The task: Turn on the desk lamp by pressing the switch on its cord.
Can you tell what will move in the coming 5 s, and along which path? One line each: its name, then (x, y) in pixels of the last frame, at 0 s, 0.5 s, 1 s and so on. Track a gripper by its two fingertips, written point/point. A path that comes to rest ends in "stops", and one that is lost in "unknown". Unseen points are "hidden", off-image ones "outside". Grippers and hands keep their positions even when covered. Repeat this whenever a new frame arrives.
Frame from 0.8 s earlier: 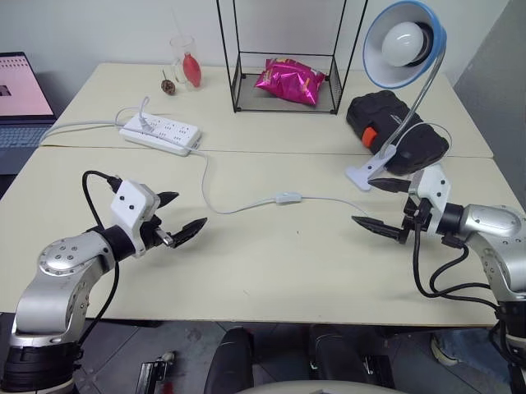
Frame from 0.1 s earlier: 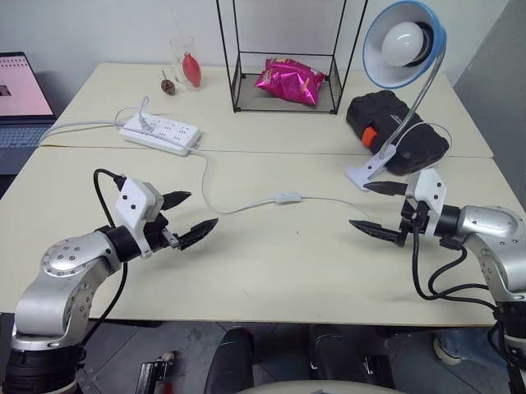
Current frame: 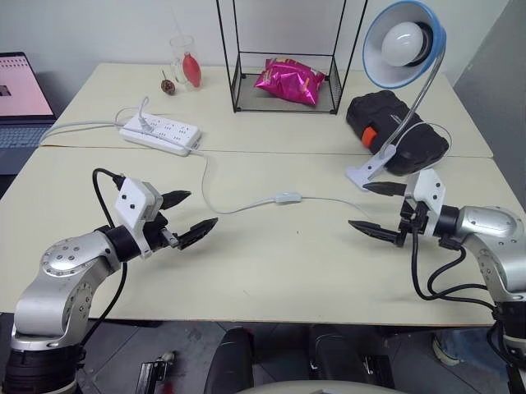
white inline cord switch: (288, 198) (288, 198) (288, 198) (288, 199) (289, 202) (290, 201) (292, 193) (295, 185) (297, 185) stops
left gripper: (192, 193)/(218, 218) (207, 181)/(233, 206) (251, 182)/(271, 200) (273, 187)/(287, 200) (279, 194)/(290, 206) (284, 197)/(292, 207) (286, 190)/(294, 201) (288, 183)/(297, 194) stops
right gripper: (362, 185)/(348, 221) (353, 182)/(340, 220) (343, 191)/(329, 229) (340, 196)/(325, 233) (341, 198)/(325, 234) (339, 197)/(321, 232) (319, 190)/(310, 213) (298, 182)/(299, 194) (292, 179)/(296, 189) (291, 177)/(295, 188) (292, 183)/(295, 188)

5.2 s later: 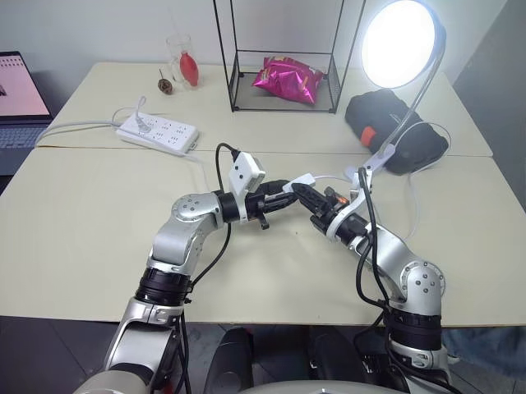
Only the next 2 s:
white inline cord switch: (299, 183) (299, 183) (295, 185) (285, 197) (285, 203)
left gripper: (290, 181)/(298, 195) (290, 182)/(299, 195) (286, 183)/(295, 197) (279, 194)/(287, 207) (279, 198)/(288, 213)
right gripper: (292, 184)/(295, 189) (291, 179)/(294, 187) (302, 186)/(301, 199) (342, 197)/(326, 230) (343, 195)/(331, 233)

